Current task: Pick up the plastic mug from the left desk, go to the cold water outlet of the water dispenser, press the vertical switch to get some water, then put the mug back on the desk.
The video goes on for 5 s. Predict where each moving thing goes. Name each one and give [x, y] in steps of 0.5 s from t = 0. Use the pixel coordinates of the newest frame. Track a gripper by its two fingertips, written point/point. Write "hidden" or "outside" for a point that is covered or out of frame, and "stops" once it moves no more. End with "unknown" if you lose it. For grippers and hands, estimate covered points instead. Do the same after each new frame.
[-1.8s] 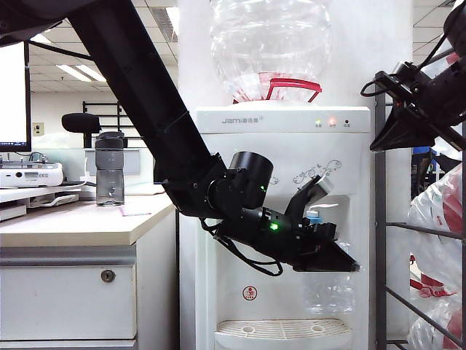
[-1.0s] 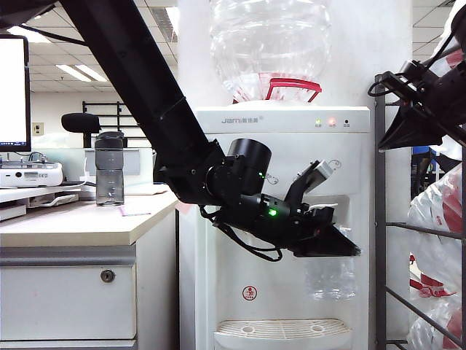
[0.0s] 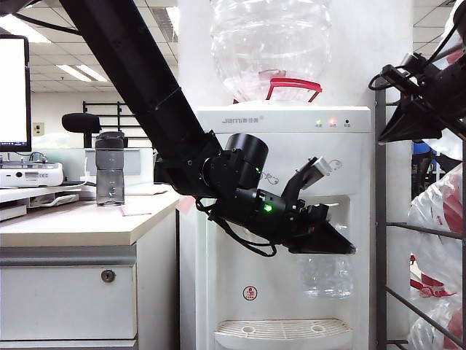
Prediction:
robot's left gripper: [357, 247]/[360, 247] [359, 249]/[362, 249] [359, 250]/[362, 250] [357, 257]/[359, 257] stops

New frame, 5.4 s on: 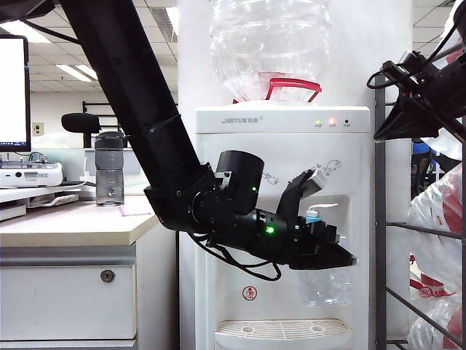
clear plastic mug: [325, 270] [331, 271] [337, 273] [349, 273] [354, 266] [359, 253] [361, 238] [364, 225] [373, 209] [375, 187] [374, 156]
robot's left gripper: [355, 258]/[358, 258] [360, 259]/[363, 258] [367, 260]/[370, 260] [379, 261]/[382, 261] [383, 254]/[385, 254] [391, 241]/[394, 241] [393, 225]/[396, 224] [396, 210]/[398, 209] [406, 193]/[408, 193] [405, 169]/[408, 169] [404, 133]/[406, 132]
robot's right gripper: [376, 137]/[377, 138] [376, 137]/[377, 138] [376, 137]/[377, 138] [377, 137]/[378, 138] [384, 137]/[385, 138] [387, 137]/[388, 137] [387, 135]/[387, 136] [387, 129]/[387, 130] [394, 118]/[395, 119] [397, 116]/[398, 117] [398, 103]/[398, 104]

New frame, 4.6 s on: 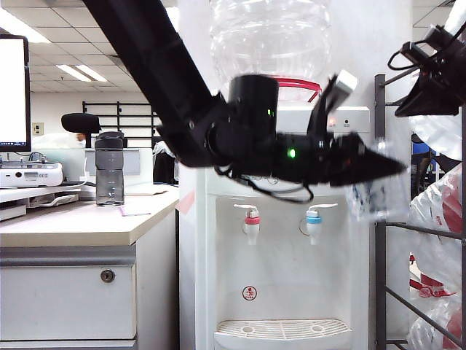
clear plastic mug: [375, 182] [374, 149] [370, 112] [360, 83] [322, 53] [267, 36] [215, 50] [164, 90] [132, 139] [110, 179] [95, 198]
robot's left gripper: [405, 163]/[408, 162] [403, 126]/[406, 125] [398, 86]/[400, 86] [392, 57]/[395, 55] [349, 27]/[352, 26] [294, 7]/[296, 6] [239, 22]/[241, 21] [178, 76]/[180, 75] [145, 134]/[147, 134] [136, 172]/[138, 173] [121, 192]/[123, 193]
robot's right gripper: [397, 114]/[398, 114] [398, 100]/[398, 101] [399, 80]/[399, 80] [401, 61]/[401, 61] [404, 38]/[404, 38] [405, 31]/[405, 32] stops

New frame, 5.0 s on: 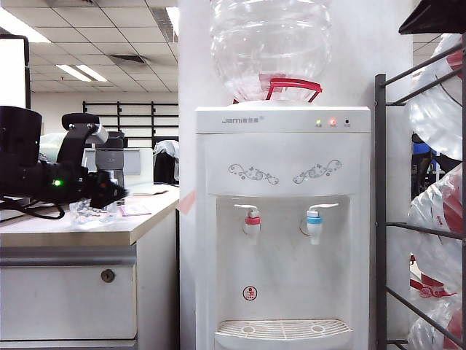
robot's left gripper: [119, 190]/[126, 192] [112, 191]/[128, 192] [103, 196]/[120, 195] [100, 143]/[103, 143] outside outside outside outside outside outside outside
robot's right gripper: [402, 30]/[403, 31] [402, 30]/[403, 31] [402, 30]/[403, 31] [402, 30]/[403, 31] outside outside outside outside outside outside outside

